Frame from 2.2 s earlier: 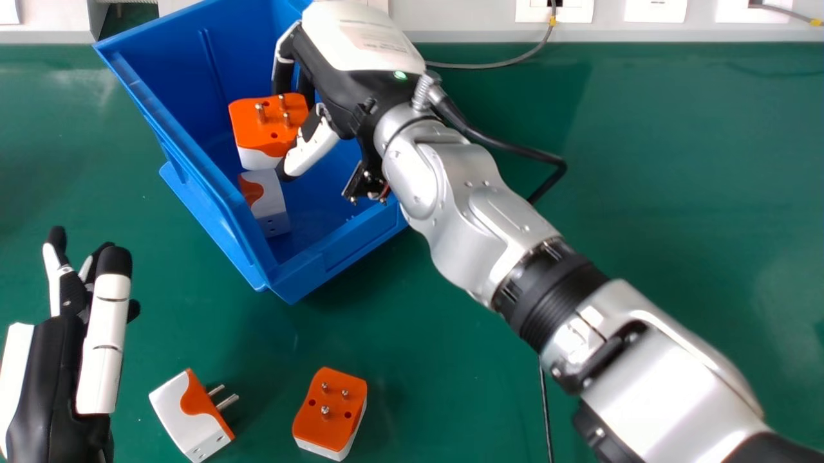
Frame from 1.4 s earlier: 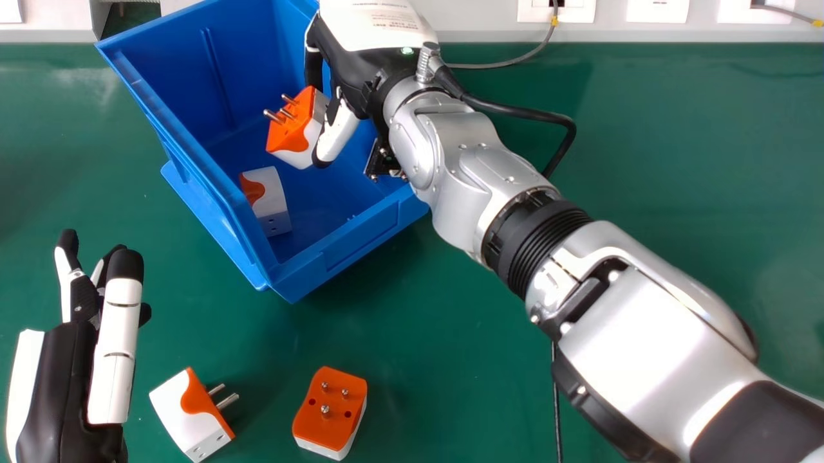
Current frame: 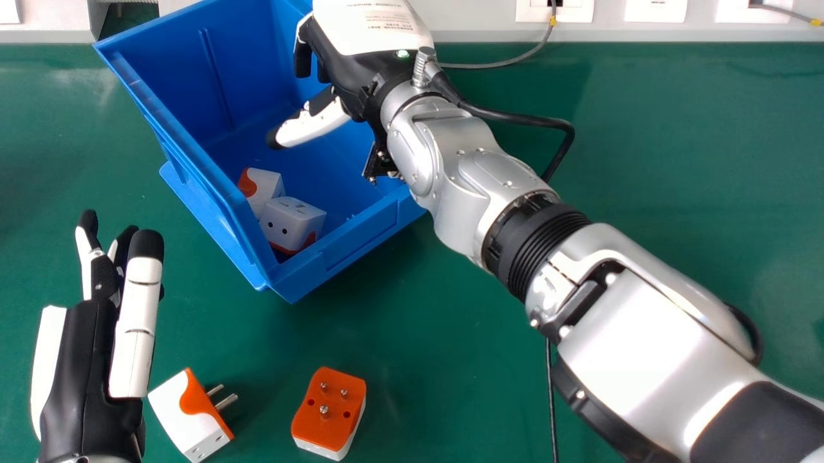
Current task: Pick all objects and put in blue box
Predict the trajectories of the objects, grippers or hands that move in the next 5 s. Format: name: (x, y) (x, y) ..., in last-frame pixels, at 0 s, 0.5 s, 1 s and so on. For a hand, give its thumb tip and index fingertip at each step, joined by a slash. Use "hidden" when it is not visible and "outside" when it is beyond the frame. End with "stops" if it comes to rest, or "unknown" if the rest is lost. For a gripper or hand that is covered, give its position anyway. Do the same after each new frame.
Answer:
left robot hand: (148, 235)/(89, 215) (146, 230)/(88, 212) (136, 244)/(77, 225) (127, 265)/(68, 243) (132, 286)/(70, 261) (134, 292)/(71, 265) (135, 295)/(72, 267) (135, 293)/(72, 264) (136, 290)/(74, 263) (137, 286)/(77, 260) (138, 282)/(78, 255)
right robot hand: (272, 139)/(301, 72) (220, 136)/(240, 40) (319, 242)/(326, 122) (420, 358)/(417, 227) (390, 398)/(384, 302) (391, 435)/(349, 339) (387, 458)/(315, 356) (375, 461)/(281, 341) (377, 462)/(262, 356) (384, 462)/(256, 385) (378, 460)/(256, 392)

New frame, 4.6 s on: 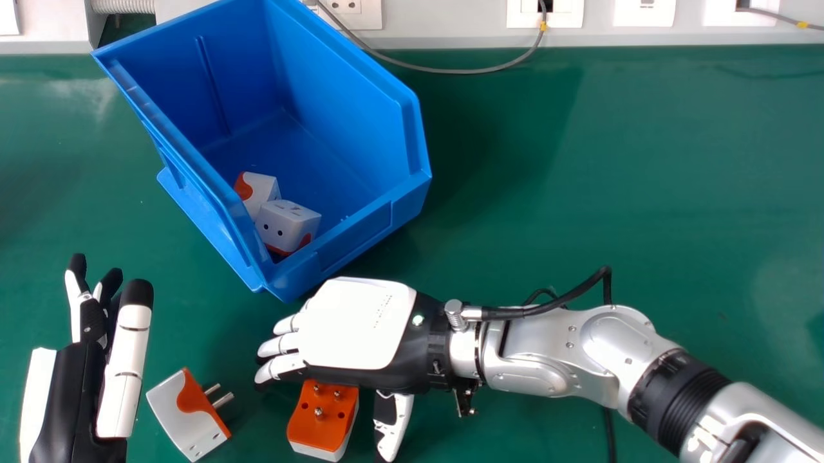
white and orange plug adapter: (323, 418) (318, 415) (314, 410) (322, 409) (328, 407) (334, 390) (362, 375) (385, 334) (367, 251) (303, 167) (267, 129)
left robot hand: (138, 284)/(79, 258) (138, 282)/(77, 255) (139, 279)/(77, 253) (140, 273)/(79, 248) (139, 270)/(78, 245) (137, 269)/(76, 244) (137, 265)/(77, 239) stops
right robot hand: (382, 462)/(257, 387) (377, 459)/(256, 394) (373, 455)/(263, 399) (369, 452)/(284, 402) (365, 447)/(298, 394) (360, 428)/(310, 372) (379, 416)/(339, 352) (394, 381)/(359, 306) (372, 301)/(340, 218) (307, 217)/(278, 133) (271, 178)/(245, 95)

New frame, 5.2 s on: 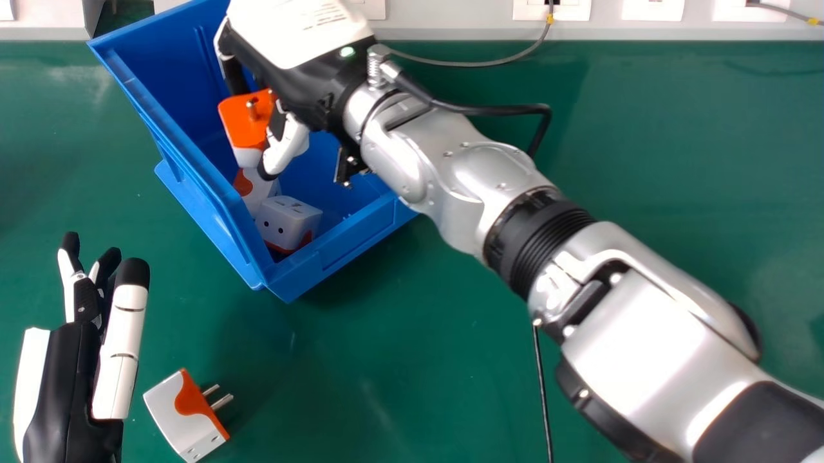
white and orange plug adapter: (260, 126) (296, 140) (299, 148) (305, 152) (310, 156) (313, 158) stops
left robot hand: (134, 264)/(71, 237) (136, 268)/(72, 239) (144, 265)/(79, 237) (147, 258)/(82, 232) (151, 252)/(86, 226) (144, 254)/(81, 231) (123, 260)/(61, 238) (98, 265)/(36, 242) (80, 272)/(14, 248) (67, 272)/(3, 248) (47, 278)/(0, 257)
right robot hand: (265, 174)/(239, 93) (310, 184)/(282, 112) (314, 192)/(286, 120) (299, 194)/(268, 101) (283, 197)/(251, 82) (265, 169)/(256, 32) (296, 206)/(274, 34) (324, 350)/(276, 182) (358, 449)/(251, 304) (351, 462)/(177, 366) (299, 462)/(88, 408)

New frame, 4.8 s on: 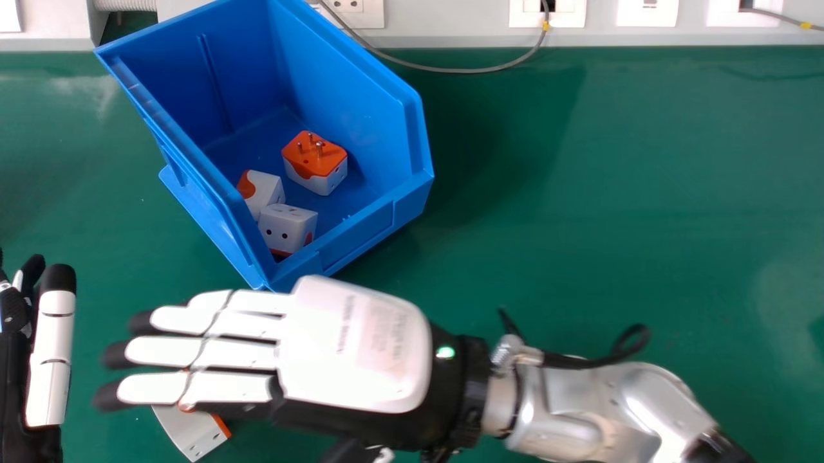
white and orange plug adapter: (189, 415) (188, 415) (188, 415) (188, 415) (188, 415) (188, 416) (191, 416) (192, 415) (194, 414) (214, 405) (233, 397)
left robot hand: (59, 270)/(0, 250) (28, 290)/(0, 269) (8, 303)/(0, 282) (5, 306)/(0, 285) (2, 309)/(0, 287) (5, 300)/(0, 278) (12, 290)/(0, 268) (16, 285)/(0, 264) (21, 277)/(0, 258) (27, 271)/(0, 254) (33, 266)/(0, 249)
right robot hand: (309, 462)/(98, 399) (283, 462)/(74, 421) (265, 462)/(66, 435) (260, 459)/(83, 436) (254, 456)/(100, 437) (265, 446)/(125, 436) (271, 443)/(144, 433) (270, 446)/(145, 435) (269, 445)/(147, 433) (274, 439)/(172, 422) (280, 432)/(197, 411)

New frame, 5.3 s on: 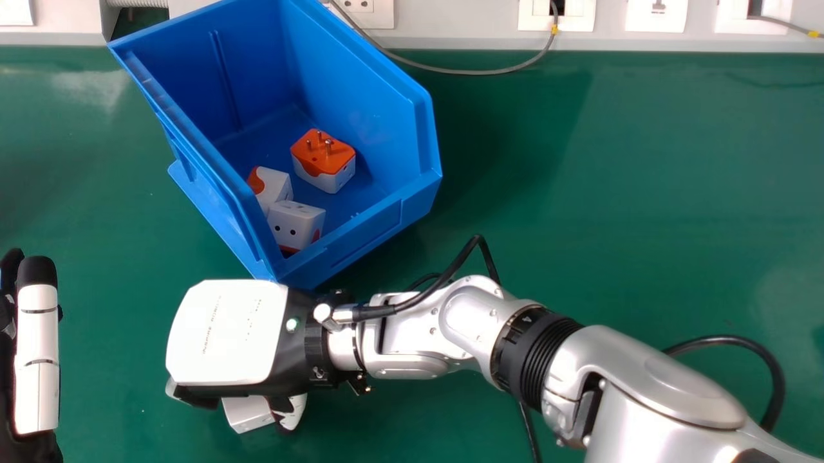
white and orange plug adapter: (245, 392) (260, 400) (257, 413) (253, 423) (244, 407) (276, 391) (343, 366) (373, 296) (344, 200) (307, 147) (280, 119)
left robot hand: (37, 262)/(0, 247) (40, 264)/(0, 248) (42, 259)/(0, 243) (41, 255)/(0, 238) (30, 255)/(0, 239) (24, 254)/(0, 240) (22, 253)/(0, 239) (22, 252)/(0, 237) (45, 250)/(0, 233) (86, 251)/(23, 226) (131, 255)/(63, 219)
right robot hand: (283, 428)/(212, 405) (294, 439)/(227, 408) (290, 452)/(223, 419) (281, 462)/(214, 427) (264, 461)/(191, 407) (282, 455)/(215, 383) (342, 434)/(282, 351) (363, 364)/(314, 275) (329, 266)/(293, 173) (292, 210)/(264, 118) (269, 180)/(242, 93)

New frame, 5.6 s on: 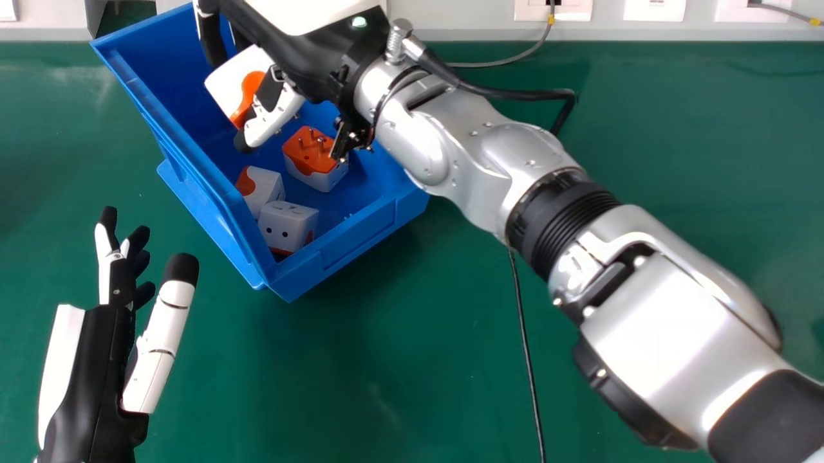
white and orange plug adapter: (247, 85) (265, 106) (276, 122) (277, 158) (300, 180) (305, 185) stops
left robot hand: (184, 260)/(109, 211) (194, 256)/(119, 207) (200, 252)/(125, 203) (202, 248)/(127, 199) (197, 244)/(124, 196) (181, 244)/(110, 198) (162, 245)/(92, 202) (144, 247)/(74, 205) (129, 252)/(66, 213) (129, 261)/(70, 224) (134, 268)/(75, 232)
right robot hand: (241, 144)/(216, 63) (261, 161)/(239, 82) (270, 176)/(251, 99) (245, 177)/(223, 45) (231, 169)/(212, 8) (306, 174)/(296, 27) (402, 183)/(404, 62) (499, 192)/(511, 96) (600, 186)/(570, 145) (653, 185)/(614, 159) (667, 188)/(639, 153)

